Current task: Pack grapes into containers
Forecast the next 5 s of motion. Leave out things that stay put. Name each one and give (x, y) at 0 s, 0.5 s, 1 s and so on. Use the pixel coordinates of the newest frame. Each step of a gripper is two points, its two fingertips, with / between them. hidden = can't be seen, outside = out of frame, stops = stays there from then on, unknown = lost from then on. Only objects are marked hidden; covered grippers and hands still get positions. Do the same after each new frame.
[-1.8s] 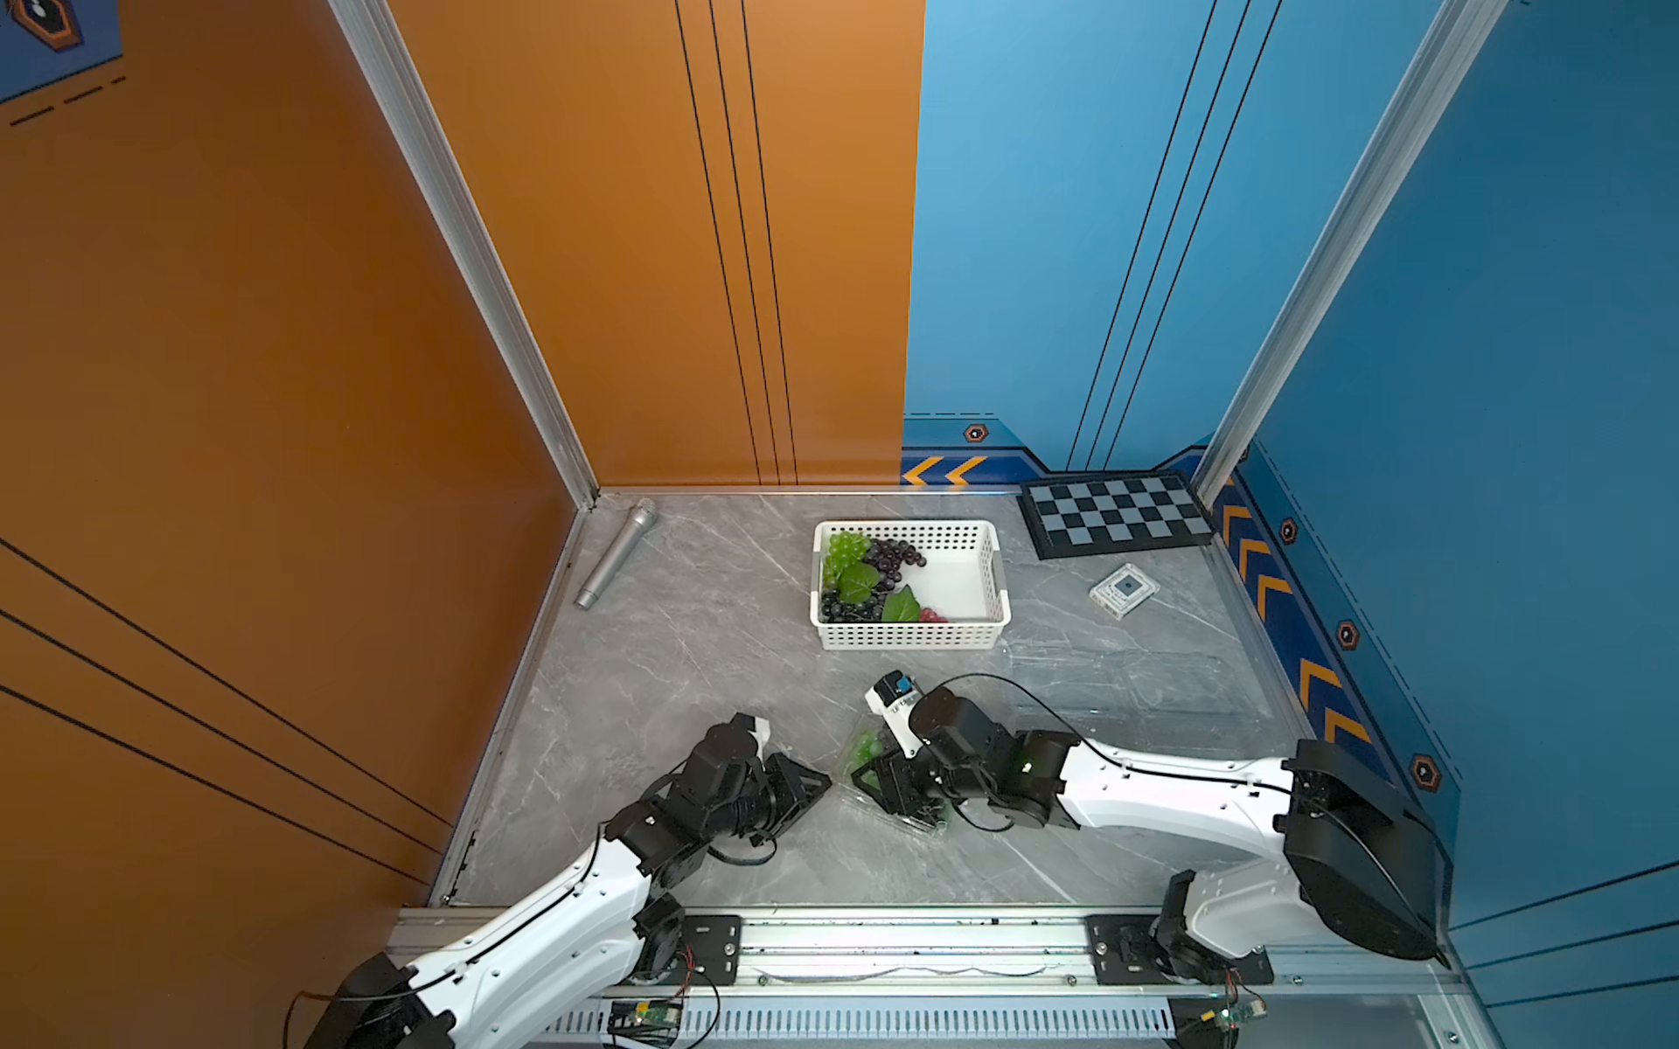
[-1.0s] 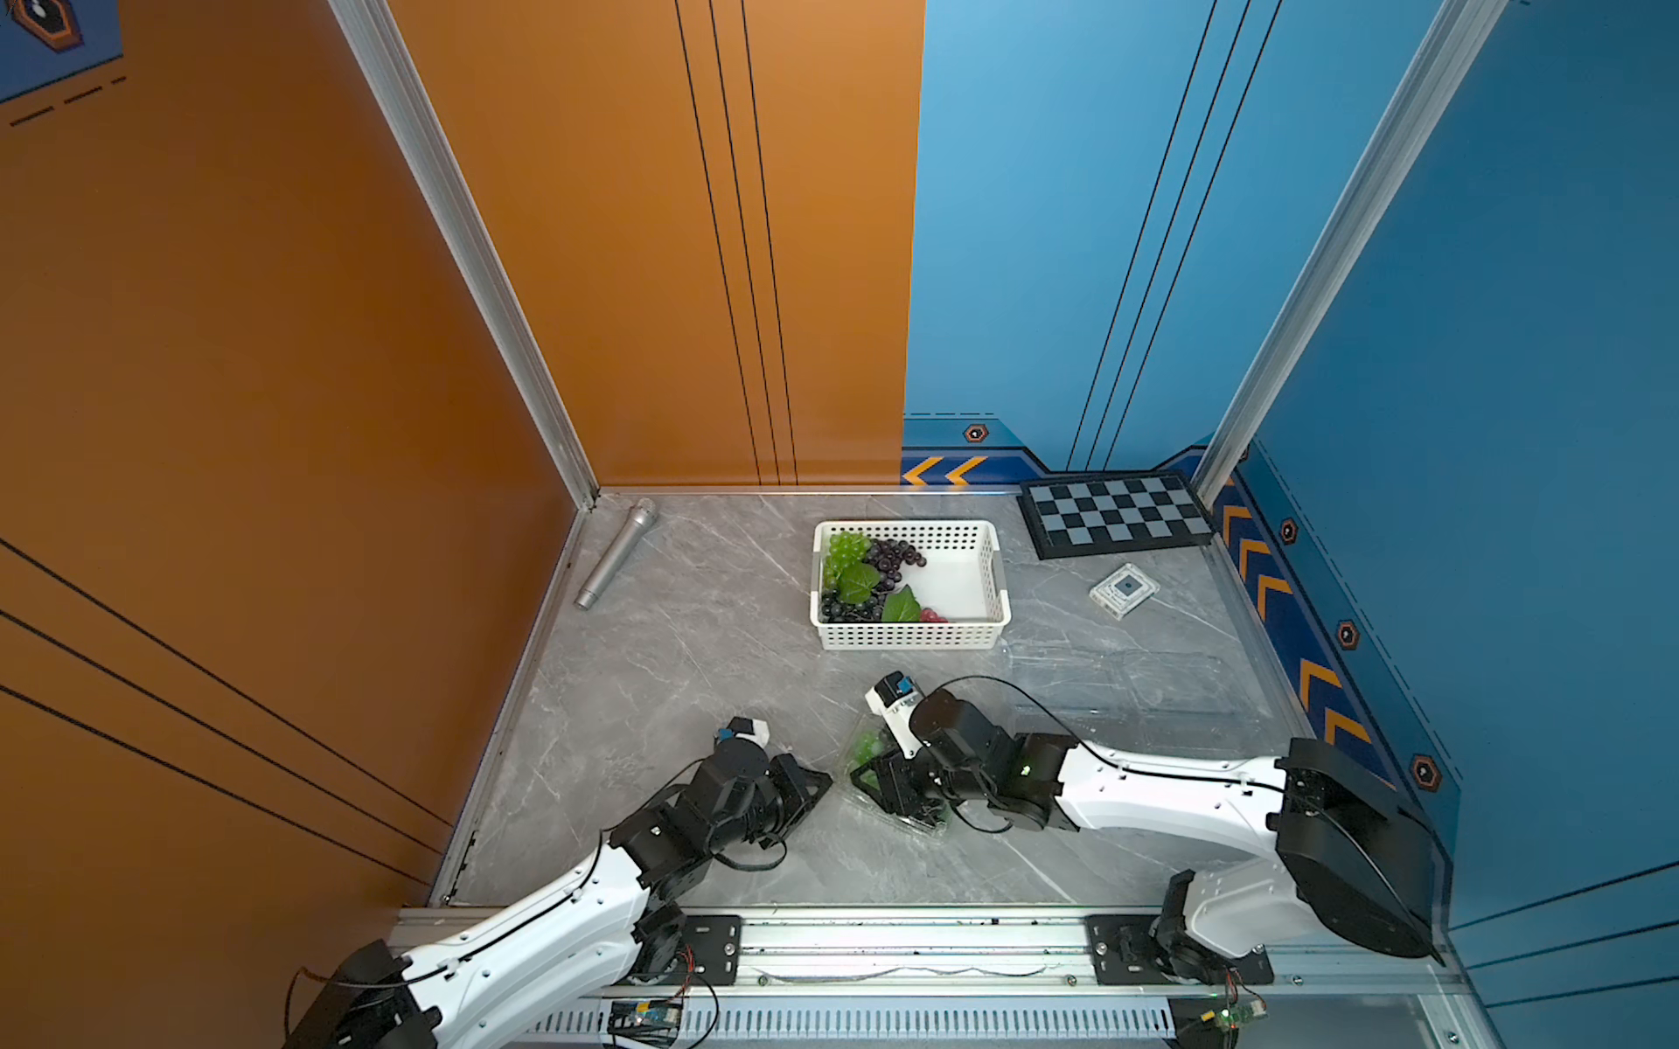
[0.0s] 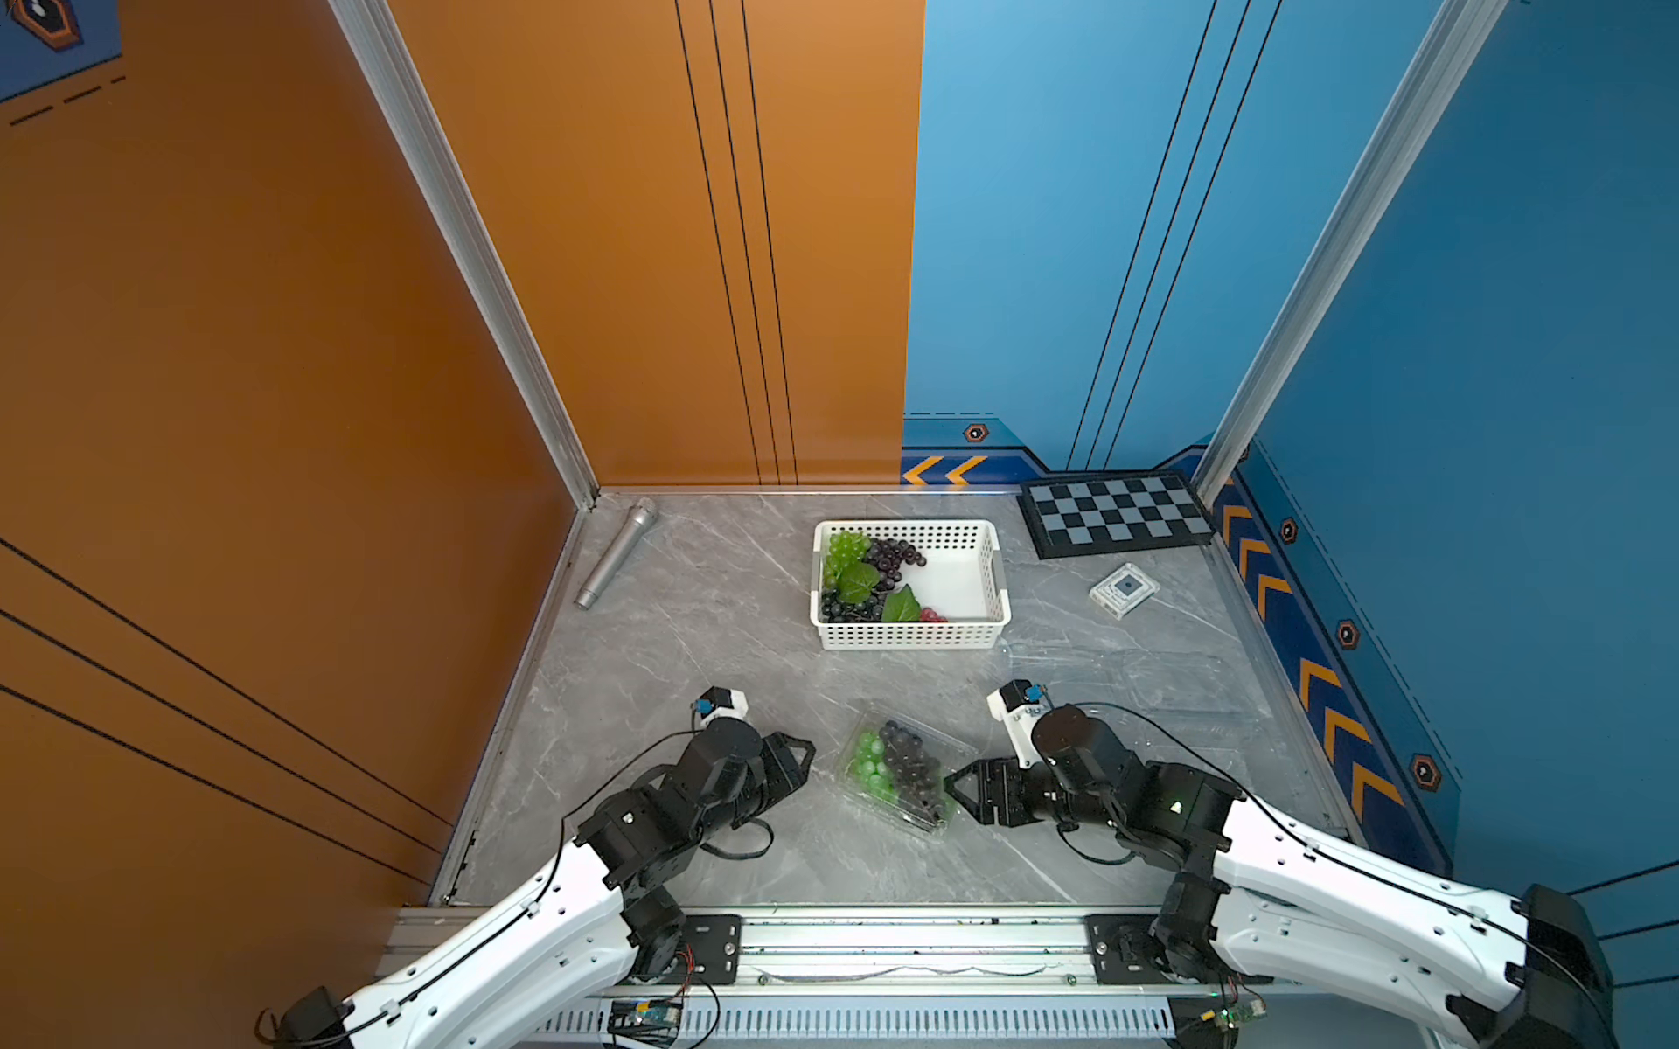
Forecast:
clear clamshell with green and dark grapes: (897, 774) (891, 770) (868, 768) (841, 767) (842, 766) (841, 766) (837, 766) stops
robot's left gripper: (789, 765)/(812, 750) (796, 724)/(823, 712) (792, 715)/(821, 704) (797, 719)/(829, 709) (825, 726)/(857, 718) stops
robot's right gripper: (946, 785)/(982, 780) (933, 788)/(972, 789) (888, 751)/(922, 753) (858, 706)/(885, 710) (910, 733)/(923, 735) (897, 753)/(908, 754) (902, 757)/(917, 760) (905, 761)/(918, 764) (896, 762)/(904, 764) (889, 760)/(895, 762) (886, 762)/(890, 763)

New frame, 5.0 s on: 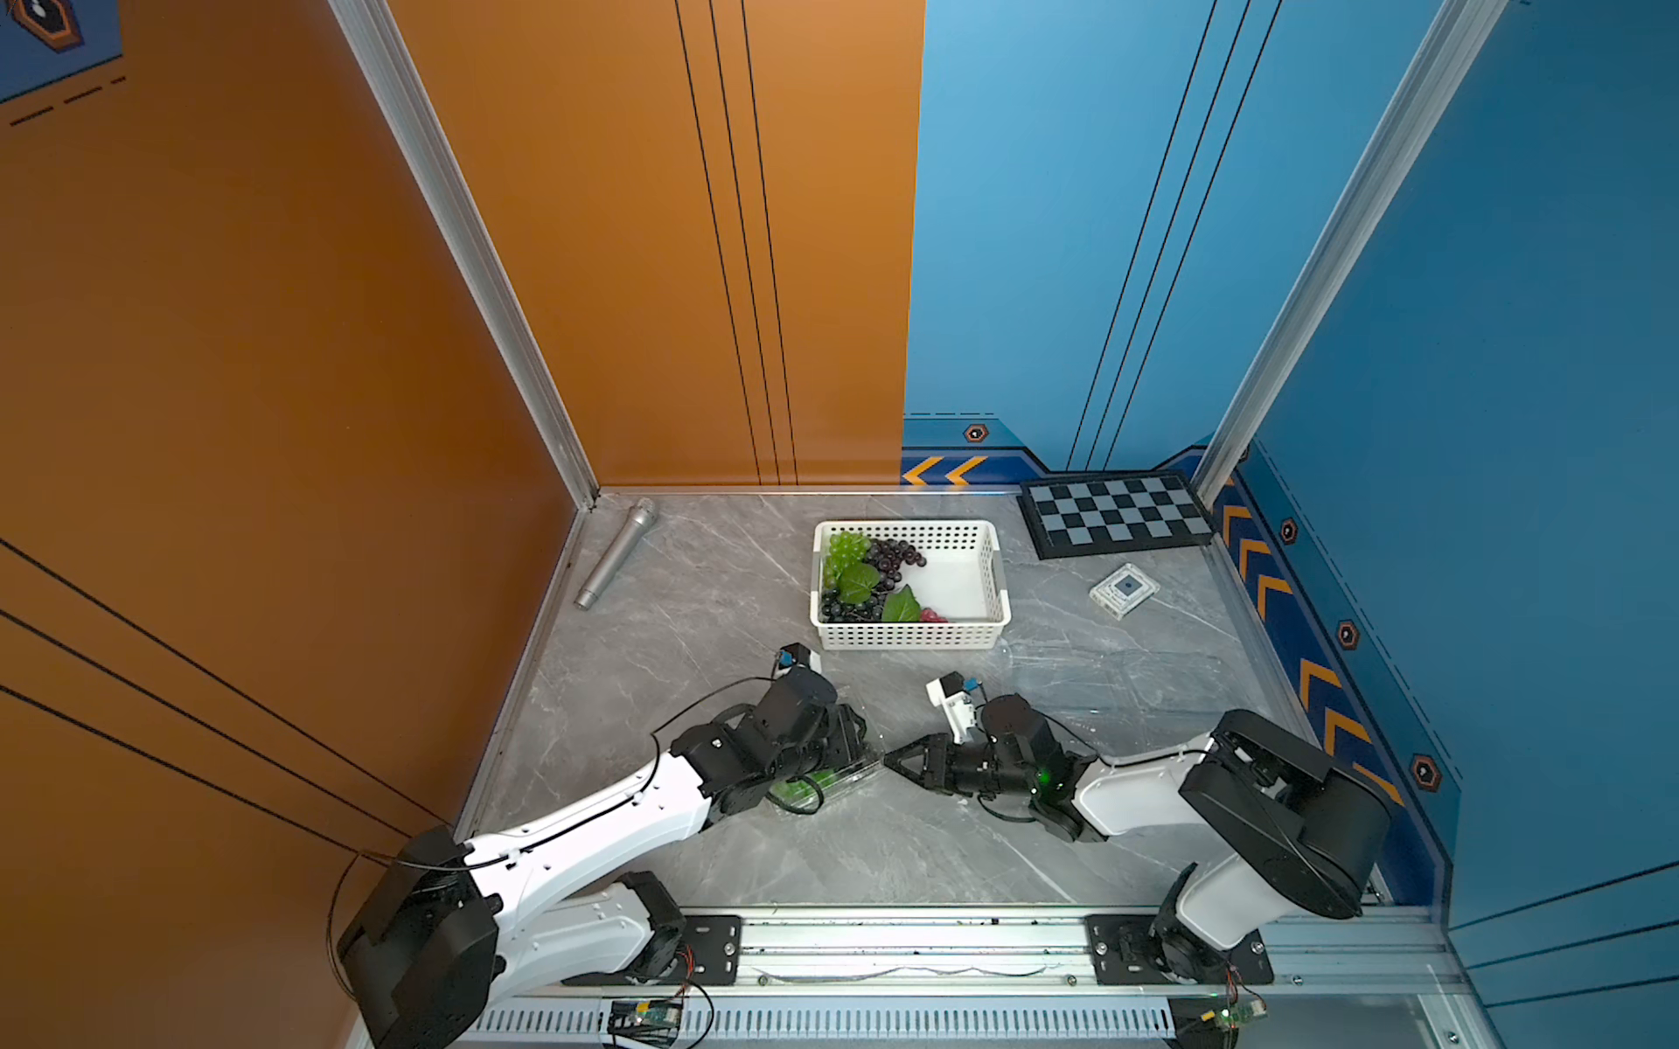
clear clamshell with green and dark grapes: (824, 763) (819, 761) (813, 761) (789, 761) (767, 759) (746, 757) (729, 755) stops
open clear plastic clamshell: (1070, 729) (1070, 729) (1070, 729) (1070, 729) (1070, 729) (1070, 729) (1069, 729) (1065, 729) (1037, 732) (970, 739) (923, 742)
robot's left gripper: (834, 734)/(865, 727) (832, 736)/(863, 729) (830, 736)/(861, 729) (807, 697)/(839, 687) (788, 690)/(818, 678) (793, 698)/(825, 687) (823, 696)/(855, 688) (828, 694)/(860, 687) (829, 695)/(861, 687) (816, 686)/(848, 677) (809, 685)/(841, 675)
robot's right gripper: (886, 762)/(890, 763) (881, 765)/(884, 766) (877, 766)/(889, 770) (845, 762)/(860, 764) (775, 752)/(789, 753) (835, 718)/(857, 718) (1013, 719)/(1041, 724) (1012, 752)/(1037, 756) (984, 769)/(990, 769) (913, 781)/(919, 781) (858, 778)/(879, 777)

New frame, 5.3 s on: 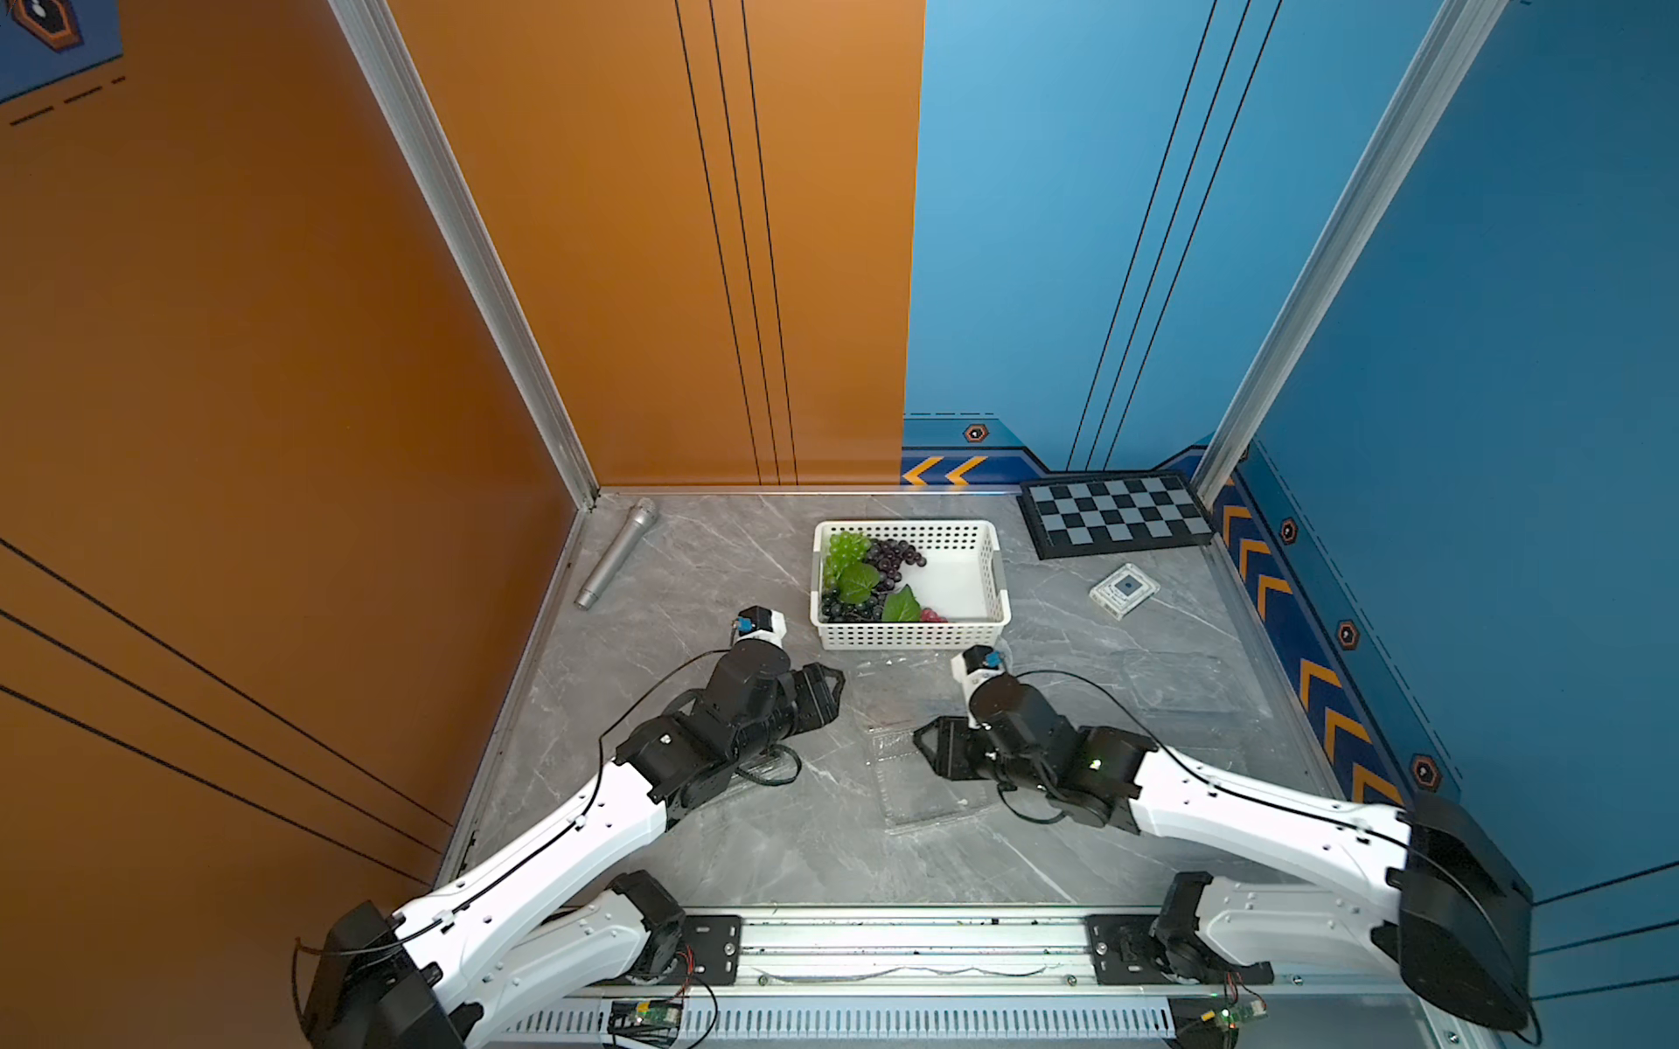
robot's left gripper: (810, 686)/(842, 677) (811, 690)/(843, 680) (812, 691)/(844, 681) (811, 690)/(843, 680) (797, 673)/(836, 665) (768, 657)/(808, 643) stops
robot's right gripper: (914, 739)/(937, 739) (997, 748)/(1017, 752) (980, 783)/(995, 784) (968, 793)/(997, 794) (961, 667)/(998, 665) (879, 573)/(912, 568) (861, 572)/(890, 571) (868, 571)/(871, 571) (882, 544)/(886, 544) (893, 521)/(896, 521) (913, 558)/(917, 557)

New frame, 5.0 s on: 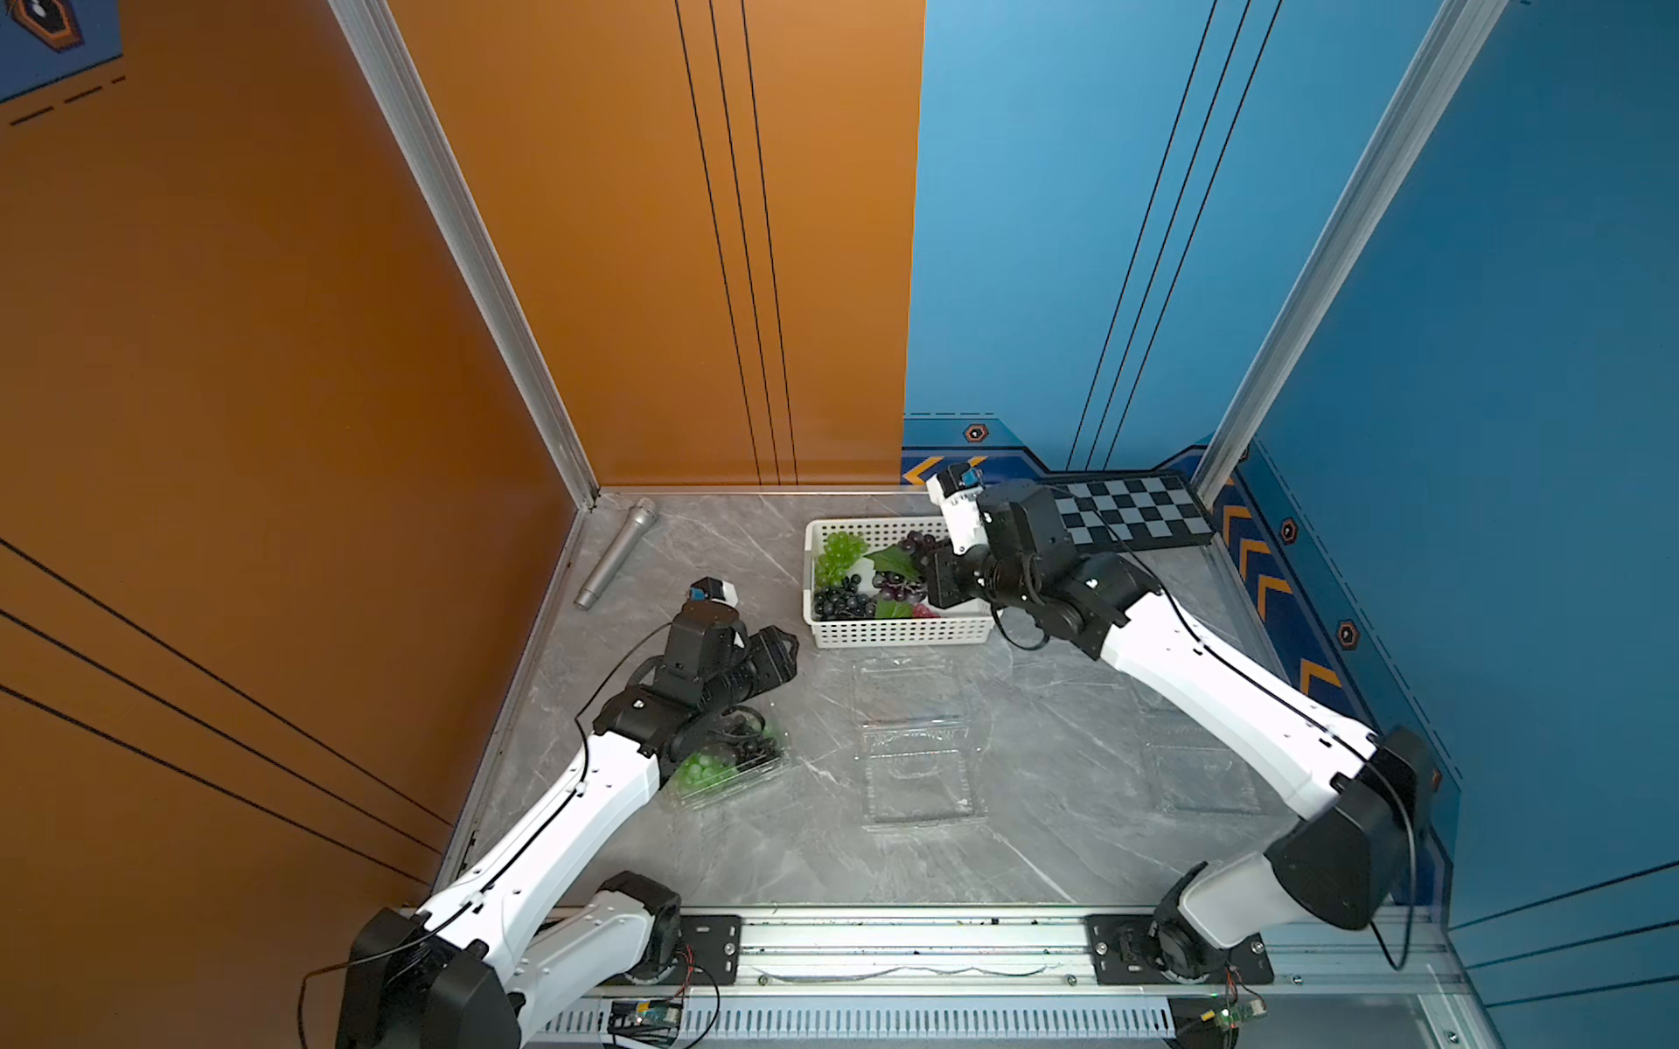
purple grape bunch with leaf: (908, 564) (926, 698) (944, 737) (938, 751) (902, 765) (886, 770) (890, 769) (895, 768) stops
robot's left gripper: (762, 657)/(797, 642) (781, 681)/(818, 670) (786, 688)/(825, 679) (786, 691)/(825, 682) (786, 691)/(825, 683) (792, 693)/(828, 687) (845, 739)/(873, 741) (873, 750)/(883, 751) (887, 759)/(895, 760) stops
robot's right gripper: (914, 558)/(917, 557) (939, 687)/(943, 685) (963, 733)/(967, 731) (957, 747)/(961, 746) (910, 760)/(914, 758) (888, 769)/(908, 763) (894, 761)/(925, 754) (906, 757)/(934, 752) (917, 761)/(945, 757) stops

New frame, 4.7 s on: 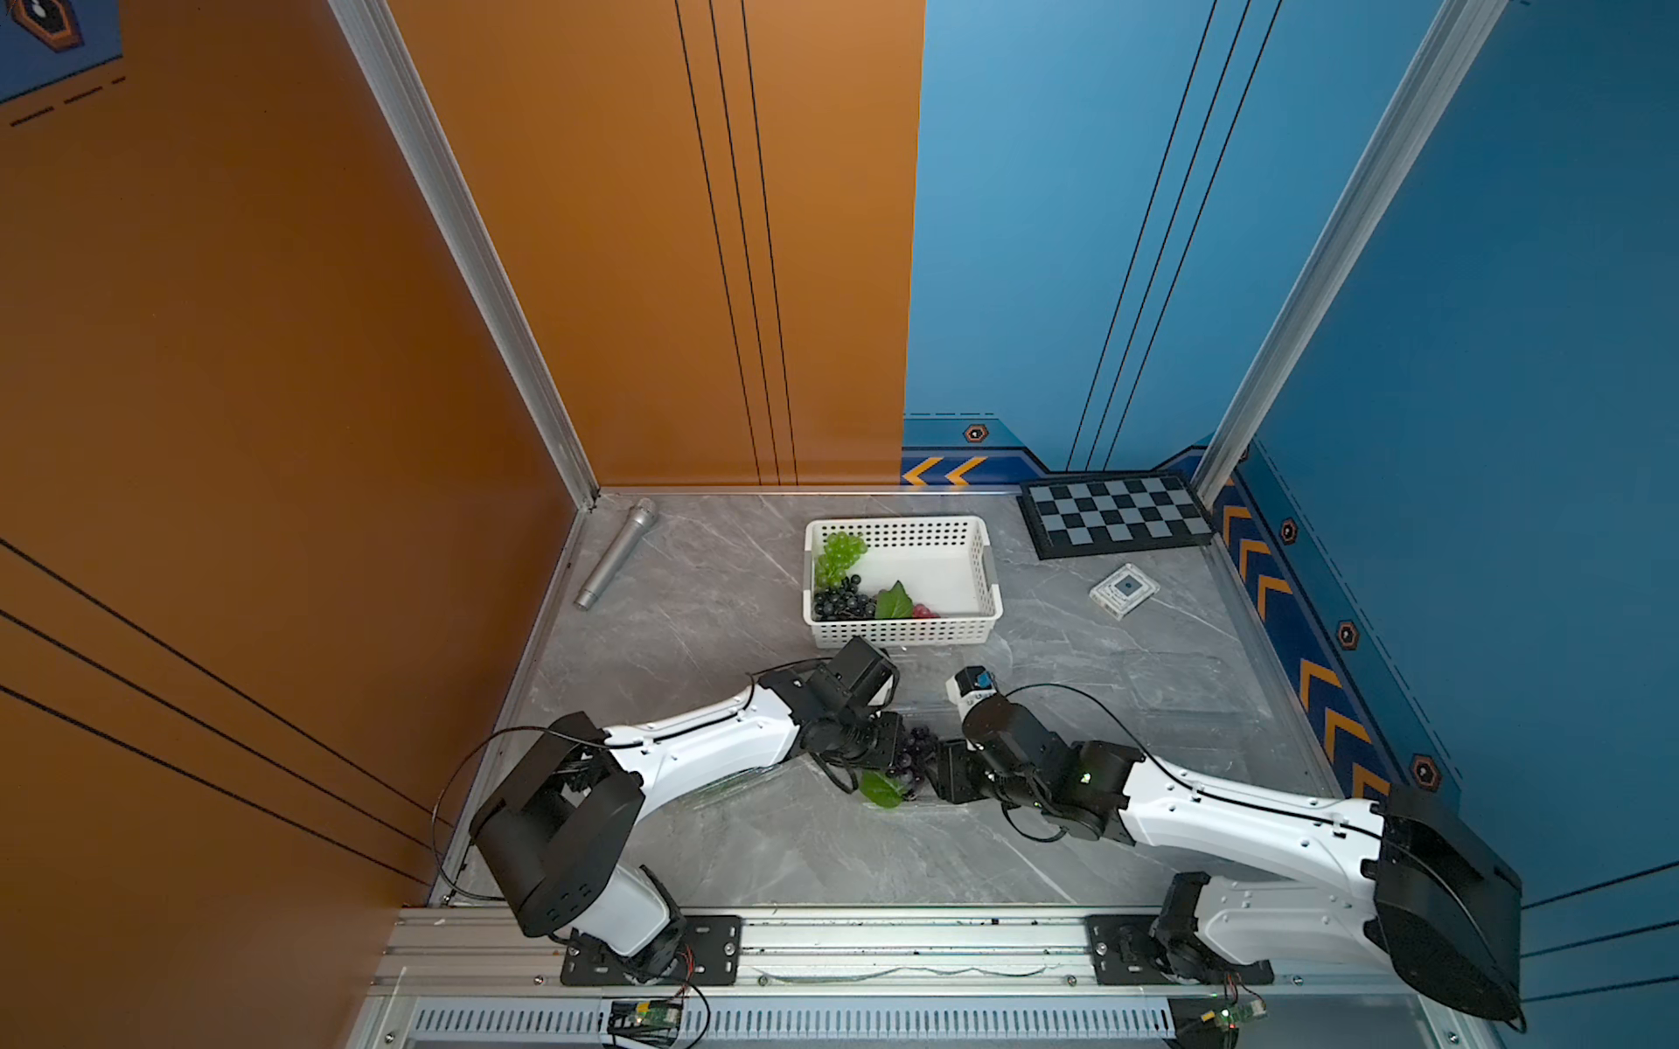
red grape bunch: (918, 611) (918, 611) (918, 611) (918, 611) (920, 612) (923, 614) (923, 614) (925, 613) (930, 602) (940, 580) (933, 594)
robot's left gripper: (892, 756)/(900, 756) (886, 759)/(901, 760) (863, 712)/(890, 711) (826, 679)/(854, 671) stops
robot's right gripper: (919, 761)/(946, 757) (919, 759)/(946, 755) (927, 710)/(956, 709) (942, 570)/(973, 572) (918, 601)/(948, 600) (913, 614)/(944, 611) (910, 614)/(939, 611) (918, 612)/(919, 612) (929, 584)/(931, 583) (946, 557)/(947, 557) (949, 547)/(951, 547)

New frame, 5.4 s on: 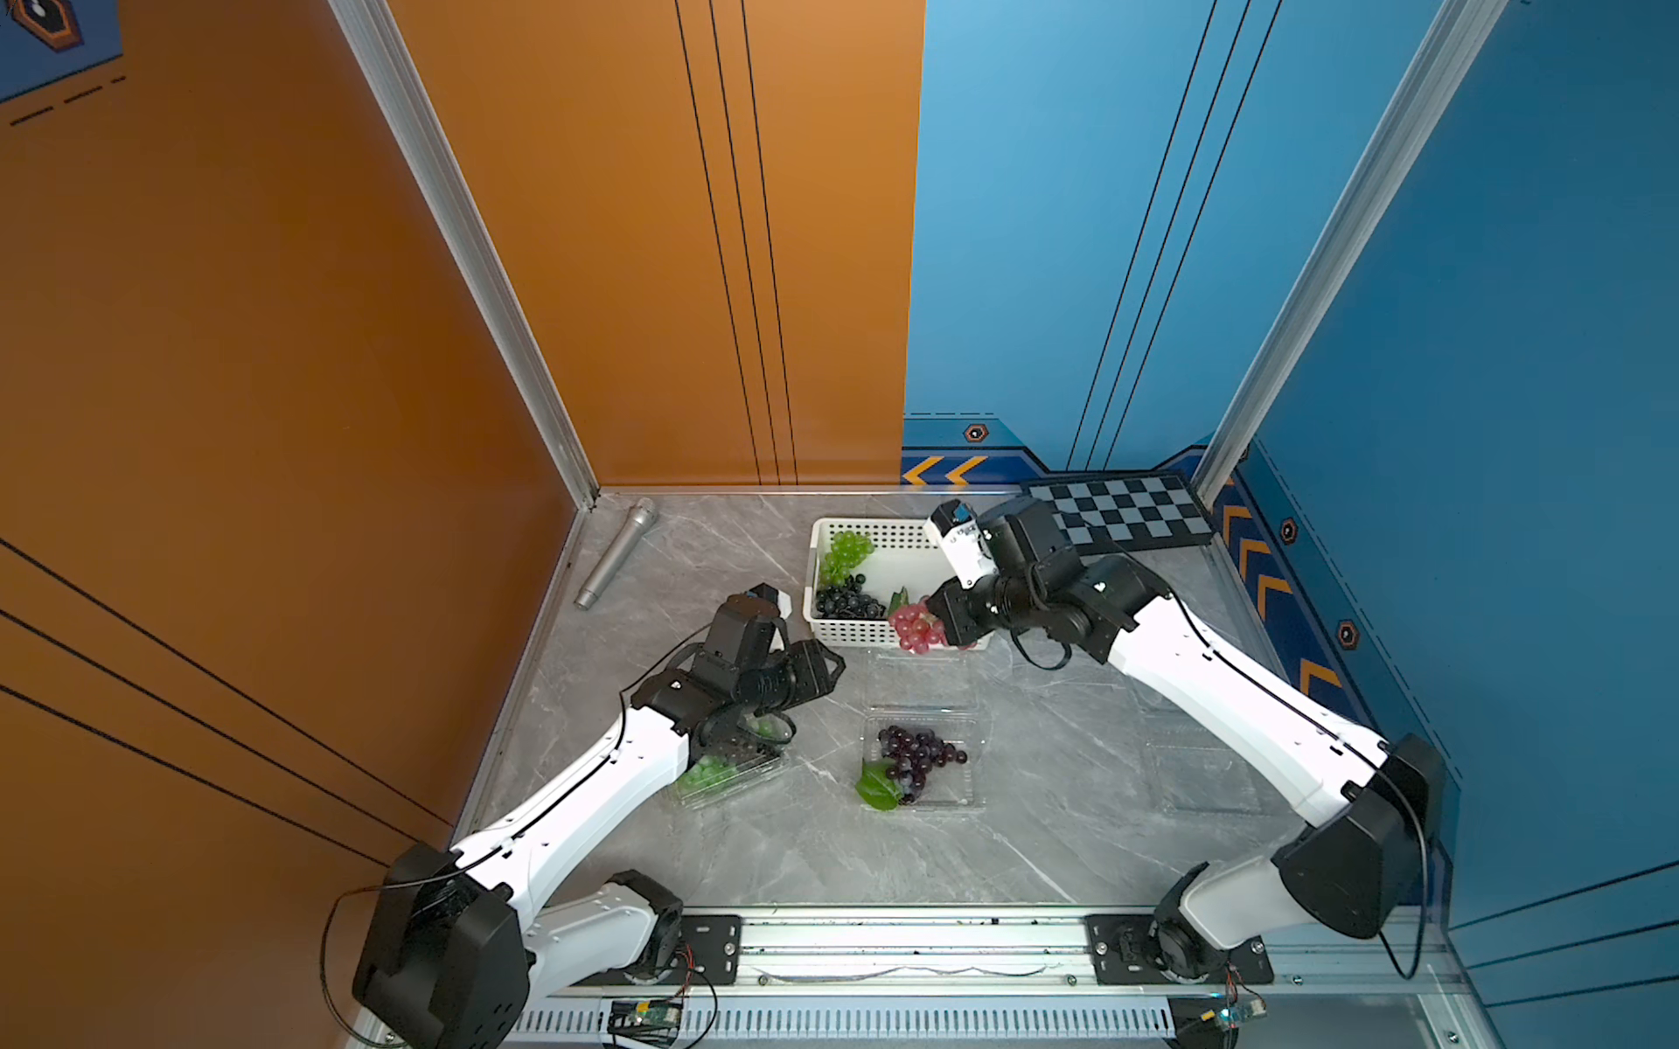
red grape bunch: (918, 624) (918, 730) (916, 747) (926, 752) (928, 751) (937, 753) stops
robot's left gripper: (816, 675)/(843, 664) (819, 680)/(847, 670) (824, 687)/(852, 678) (852, 718)/(882, 714) (888, 727)/(910, 728) (901, 740)/(921, 741) (874, 724)/(894, 723) (835, 726)/(861, 719) (839, 706)/(867, 696) (849, 711)/(876, 702) (860, 700)/(887, 692)
robot's right gripper: (930, 605)/(931, 605) (933, 715)/(935, 714) (933, 735)/(935, 734) (941, 745)/(958, 738) (946, 732)/(971, 724) (957, 724)/(980, 717) (945, 741)/(959, 736) (935, 751)/(947, 746) (969, 693)/(1000, 692) (967, 689)/(998, 696) (953, 683)/(978, 691)

